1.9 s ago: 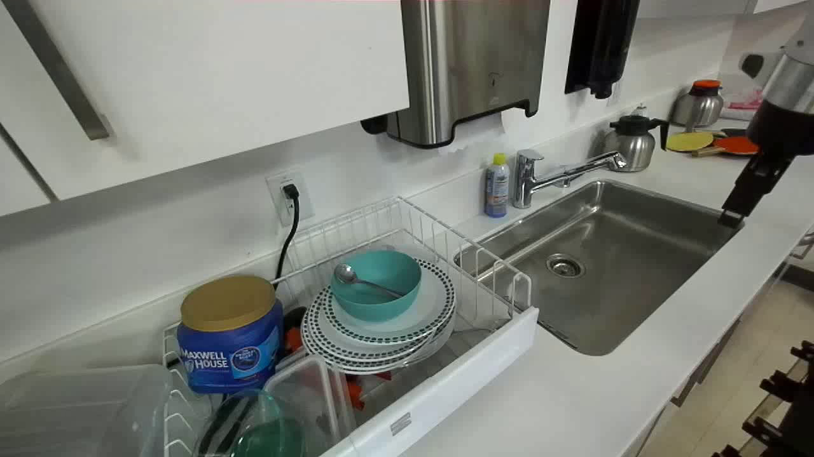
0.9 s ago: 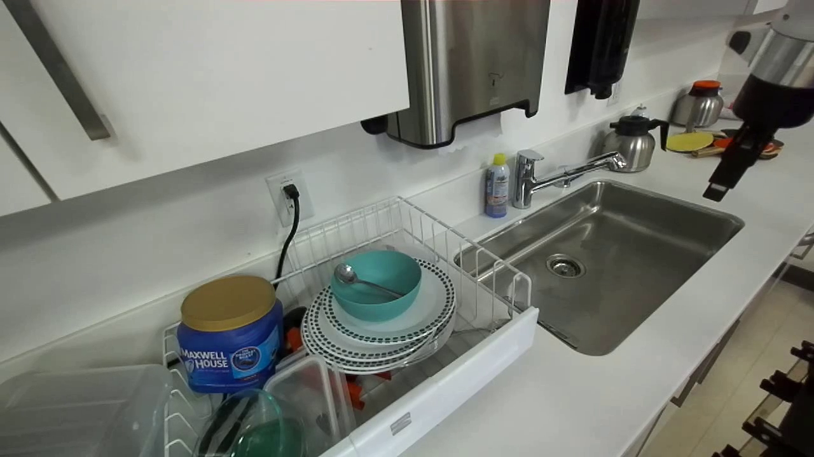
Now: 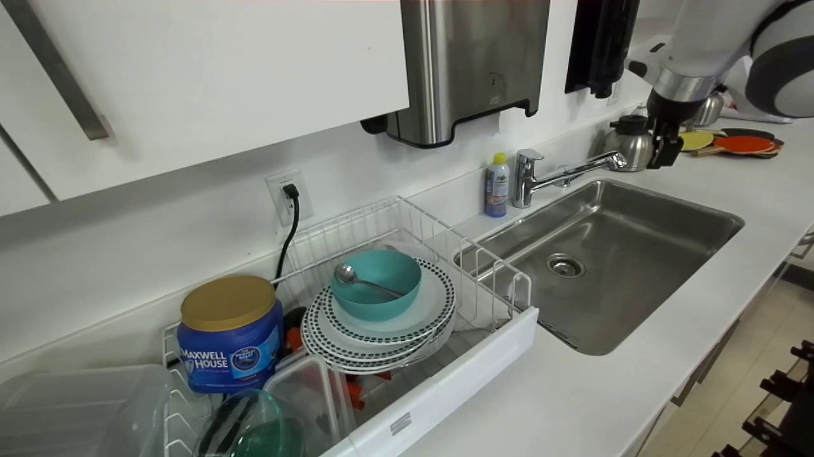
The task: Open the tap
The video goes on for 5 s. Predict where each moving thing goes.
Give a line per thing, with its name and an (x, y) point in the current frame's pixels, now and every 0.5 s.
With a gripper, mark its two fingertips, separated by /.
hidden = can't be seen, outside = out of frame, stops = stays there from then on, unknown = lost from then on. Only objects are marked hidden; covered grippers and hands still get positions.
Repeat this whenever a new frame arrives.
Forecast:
gripper: (647, 130)/(650, 166) (639, 128)/(645, 163) (608, 119)/(619, 155) (588, 108)/(600, 142) (575, 111)/(587, 144) (571, 117)/(581, 151) (568, 134)/(575, 167) (560, 145)/(566, 176) (555, 143)/(560, 175) (537, 136)/(540, 168) (533, 136)/(536, 166)

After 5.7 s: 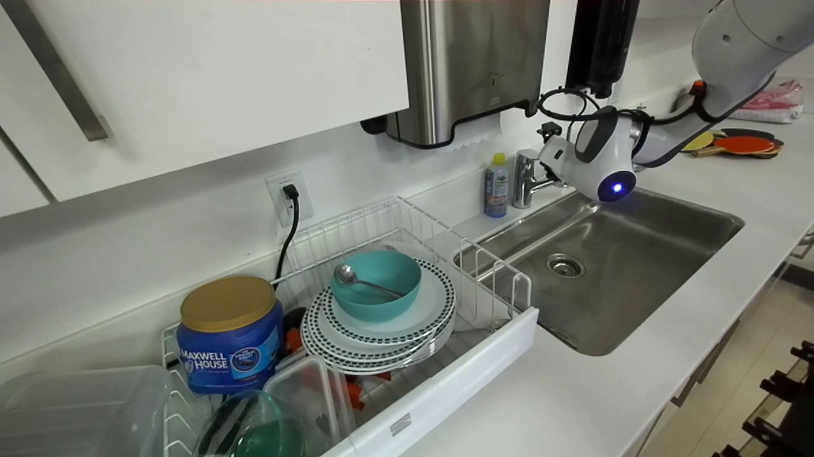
gripper: (539, 134)/(543, 163) (536, 136)/(539, 162) (536, 149)/(537, 159) (537, 155)/(537, 158) (536, 152)/(536, 156) (536, 150)/(537, 154) (540, 146)/(541, 149) (547, 138)/(548, 141) (549, 131)/(551, 144) (552, 119)/(556, 150) (542, 124)/(546, 156)

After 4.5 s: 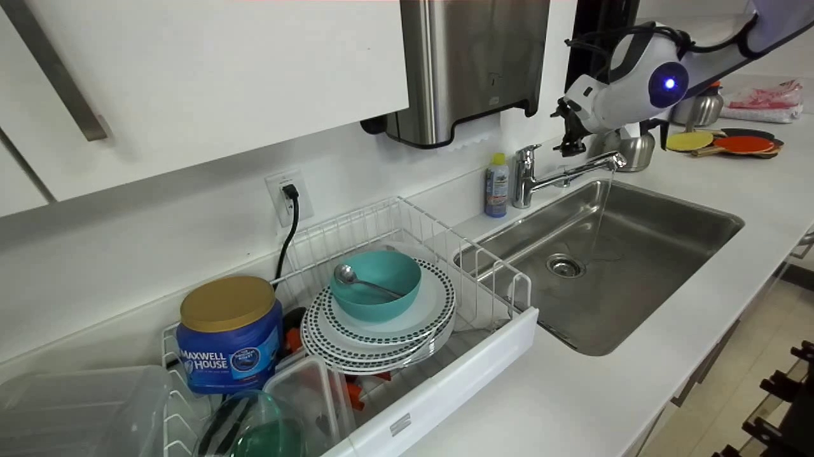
gripper: (552, 120)/(556, 149) (543, 124)/(547, 155) (537, 132)/(540, 159) (536, 145)/(537, 154) (535, 145)/(535, 148) (534, 142)/(534, 145) (533, 141)/(534, 144) (533, 140)/(534, 143) (533, 140)/(534, 143) (533, 140)/(534, 143) (539, 128)/(541, 147)

